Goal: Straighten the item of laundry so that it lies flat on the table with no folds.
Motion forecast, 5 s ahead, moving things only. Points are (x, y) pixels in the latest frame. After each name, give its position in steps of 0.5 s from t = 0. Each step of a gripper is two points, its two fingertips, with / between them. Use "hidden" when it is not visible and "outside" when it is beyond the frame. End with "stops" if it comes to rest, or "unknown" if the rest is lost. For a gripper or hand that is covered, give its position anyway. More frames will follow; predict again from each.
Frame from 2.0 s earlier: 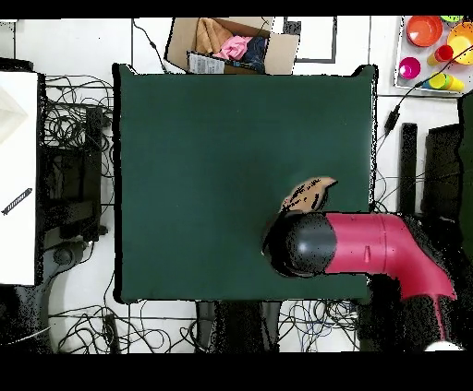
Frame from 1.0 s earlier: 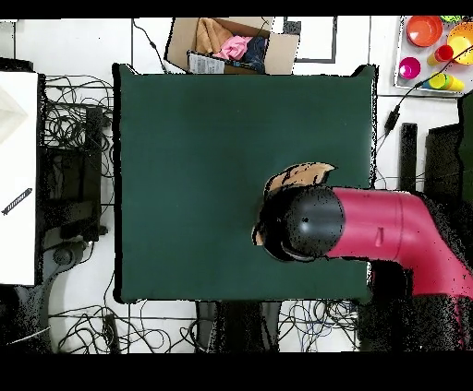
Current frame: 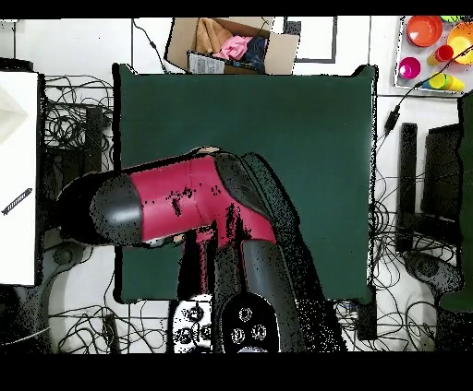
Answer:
tan towel: (188, 194) (186, 190) (189, 183) (240, 175) (251, 183) (255, 187) (254, 185) (255, 183) (259, 184) (265, 183) (273, 182)
gripper: (191, 202)/(191, 202) (182, 187)/(183, 187) (201, 182)/(201, 182) (273, 167)/(273, 167) (287, 178)/(287, 178) (275, 178)/(275, 178) (280, 171)/(280, 171) (294, 167)/(294, 167) (298, 171)/(307, 172) (315, 166)/(332, 168) (349, 173)/(369, 178)

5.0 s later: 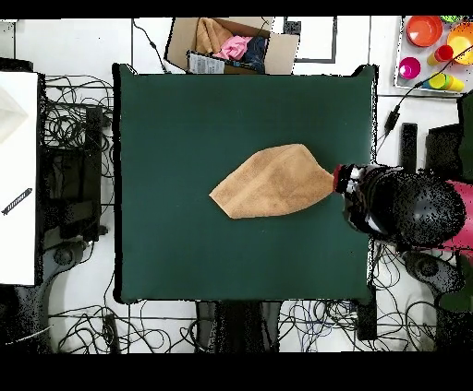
gripper: (349, 173)/(369, 178) (329, 155)/(350, 157) (273, 123)/(294, 123) (265, 133)/(283, 133) (264, 126)/(281, 127) (256, 114)/(272, 114) (227, 103)/(243, 102) (244, 105)/(260, 105) (279, 103)/(295, 105) (291, 112)/(307, 114) (294, 127)/(309, 129)

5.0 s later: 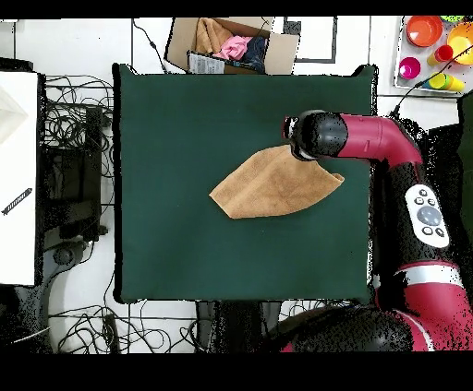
gripper: (294, 127)/(309, 129) (284, 136)/(298, 137) (276, 140)/(290, 141) (272, 146)/(286, 146) (272, 149)/(285, 150) (279, 151)/(279, 151) (276, 148)/(276, 148) (264, 145)/(277, 144) (262, 140)/(276, 139) (271, 136)/(285, 136) (281, 136)/(295, 136)

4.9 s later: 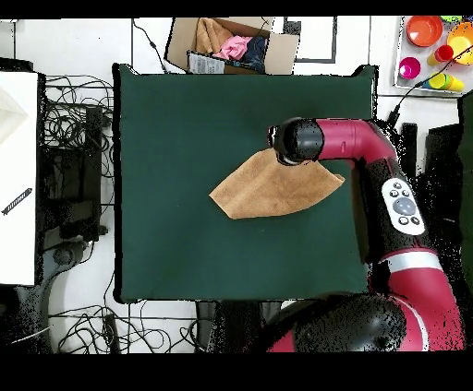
tan towel: (273, 182) (273, 182) (274, 183) (274, 183) (273, 181) (273, 181) (271, 180) (264, 178) (251, 171) (236, 161) (228, 155)
gripper: (278, 135)/(292, 134) (286, 146)/(300, 146) (288, 162)/(302, 162) (288, 162)/(301, 161) (291, 157)/(291, 157) (291, 157)/(291, 157) (289, 155)/(289, 155) (274, 148)/(274, 148) (247, 136)/(247, 136) (203, 122)/(203, 122) (194, 120)/(194, 120)

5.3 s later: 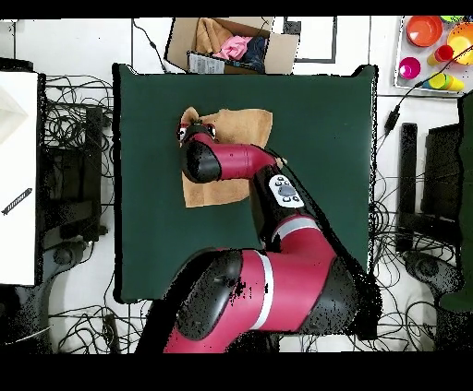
tan towel: (228, 155) (226, 159) (222, 167) (220, 170) (219, 169) (215, 168) stops
gripper: (195, 120)/(195, 120) (192, 130)/(192, 130) (181, 150)/(181, 150) (179, 158)/(179, 158) (171, 155)/(178, 156) (165, 155)/(179, 156) (162, 155)/(177, 155) (179, 128)/(195, 129) (226, 115)/(243, 117) (263, 118)/(278, 121) (256, 134)/(270, 137)

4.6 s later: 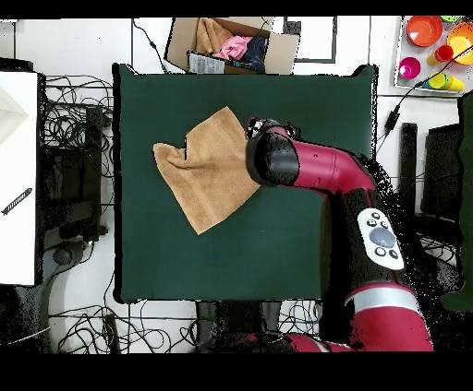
gripper: (264, 121)/(279, 124) (251, 135)/(265, 137) (240, 131)/(254, 133) (244, 110)/(259, 112) (241, 112)/(254, 115) (226, 114)/(239, 116) (210, 109)/(224, 111) (212, 109)/(225, 111) (214, 106)/(226, 108) (223, 105)/(223, 105) (221, 96)/(221, 96)

